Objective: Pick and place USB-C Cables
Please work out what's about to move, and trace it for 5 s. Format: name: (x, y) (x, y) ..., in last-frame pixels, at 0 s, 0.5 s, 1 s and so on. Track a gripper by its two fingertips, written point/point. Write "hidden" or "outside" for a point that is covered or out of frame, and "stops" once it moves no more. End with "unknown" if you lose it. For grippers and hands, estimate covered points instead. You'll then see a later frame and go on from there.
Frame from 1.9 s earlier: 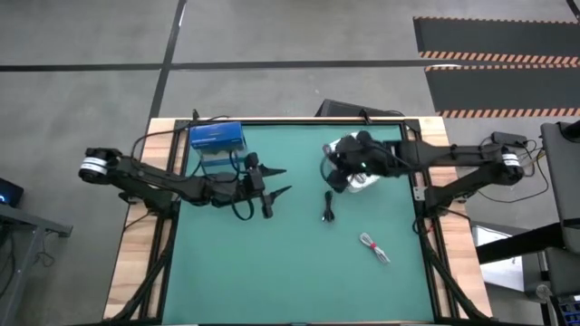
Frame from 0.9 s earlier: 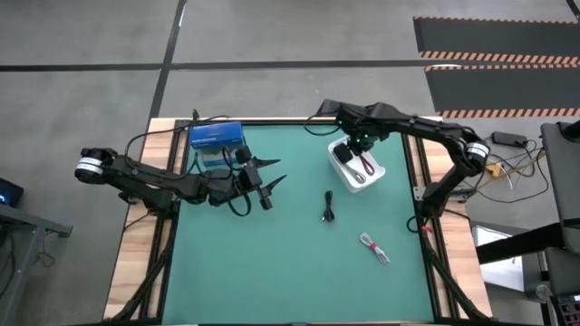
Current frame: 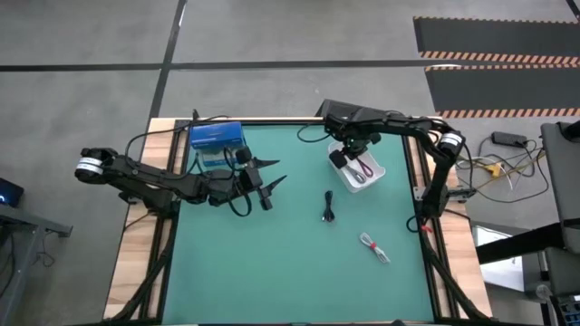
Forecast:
robot's right gripper: (352, 156)/(352, 156) (351, 156)/(353, 155) (351, 152)/(355, 149) (343, 149)/(347, 147) (327, 188)/(329, 185) (321, 206)/(322, 203) (327, 209)/(328, 207) (330, 227)/(331, 224) (340, 238)/(342, 232) (369, 247)/(374, 241) (373, 251)/(378, 244)

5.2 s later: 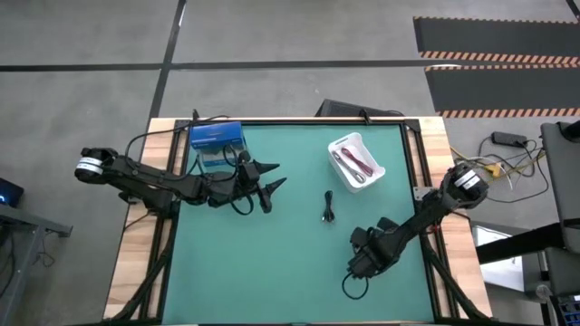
white cable with red tie: hidden hidden hidden (338, 225) (343, 199) (355, 175) (361, 165) stops
robot's right gripper: (371, 252)/(375, 245) (370, 251)/(371, 248) (367, 251)/(367, 250) (341, 235)/(342, 233) (333, 197)/(334, 196) (343, 169)/(344, 167) (349, 152)/(350, 151) (352, 149)/(353, 148) (349, 151)/(351, 150) stops

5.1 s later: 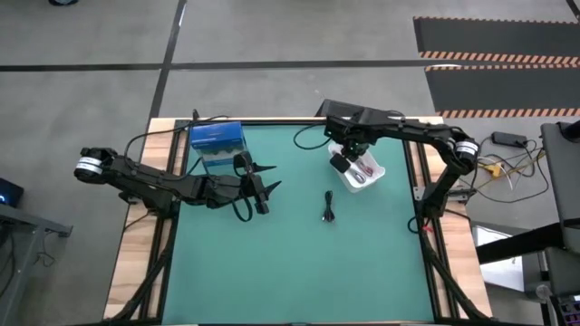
robot's left gripper: (276, 167)/(280, 180) (276, 167)/(280, 180) (276, 167)/(280, 180) (276, 167)/(280, 180) (276, 167)/(280, 180) (276, 167)/(280, 180) (276, 167)/(280, 180) (276, 167)/(281, 180) (275, 168)/(282, 179) (281, 176)/(288, 185) (300, 185)/(307, 193)
robot's right gripper: (350, 155)/(351, 154) (355, 160)/(356, 159) (353, 161)/(354, 160) (352, 163)/(353, 162) (352, 164)/(353, 162) (350, 165)/(354, 161) (351, 164)/(356, 160) (355, 158)/(359, 154) (350, 164)/(353, 160) (342, 177)/(343, 174) (349, 177)/(350, 173)

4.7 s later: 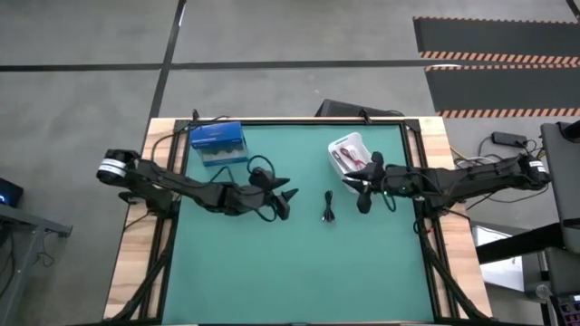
robot's left gripper: (289, 180)/(297, 188) (307, 187)/(315, 195) (324, 198)/(331, 208) (328, 199)/(335, 208) (326, 199)/(333, 208) (325, 202)/(330, 207) (329, 203)/(329, 203) (321, 197)/(321, 197) (308, 197)/(308, 197) (320, 207)/(320, 207) (322, 206)/(322, 206)
robot's right gripper: (343, 179)/(344, 176) (353, 182)/(354, 178) (358, 183)/(359, 179) (358, 183)/(359, 179) (358, 183)/(359, 179) (358, 183)/(359, 180) (358, 184)/(358, 180) (355, 188)/(355, 184) stops

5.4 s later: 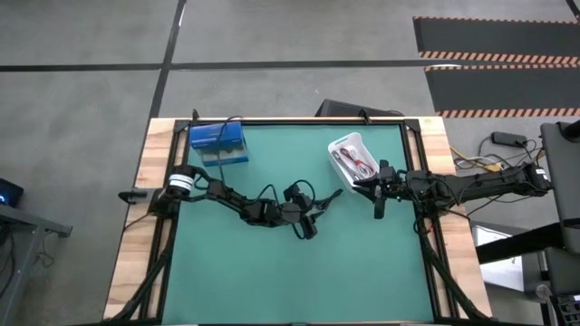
robot's left gripper: (320, 203)/(323, 211) (318, 201)/(323, 212) (321, 196)/(327, 207) (323, 195)/(328, 205) (324, 198)/(329, 208) (324, 203)/(325, 204) (325, 200)/(325, 201) (312, 201)/(312, 202) stops
robot's right gripper: (353, 187)/(354, 184) (353, 187)/(354, 184) (353, 188)/(354, 184) (353, 188)/(354, 185) (353, 188)/(354, 185) (353, 188)/(354, 185) (353, 188)/(353, 185) (347, 195)/(347, 189) (331, 199)/(331, 187) (316, 208)/(315, 196) (315, 203)/(315, 202)

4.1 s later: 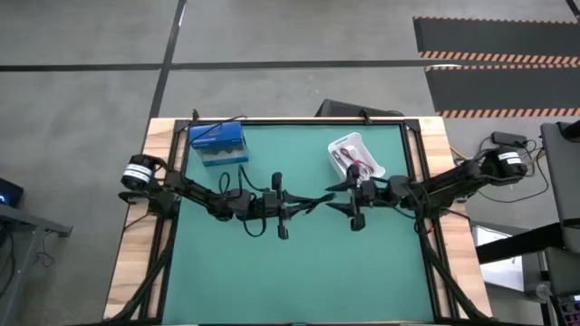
black coiled cable: (319, 202) (319, 201) (319, 200) (319, 199) hidden hidden (358, 159) (359, 165) (358, 167) stops
robot's left gripper: (311, 201)/(311, 203) (311, 201)/(311, 203) (310, 200)/(311, 204) (301, 191)/(303, 203) (289, 182)/(293, 193) stops
robot's right gripper: (327, 202)/(326, 190) (316, 207)/(315, 197) (315, 203)/(315, 202) (316, 188)/(316, 187) (338, 150)/(338, 149) (346, 151)/(346, 150) (351, 153)/(351, 153) (350, 161)/(350, 160) stops

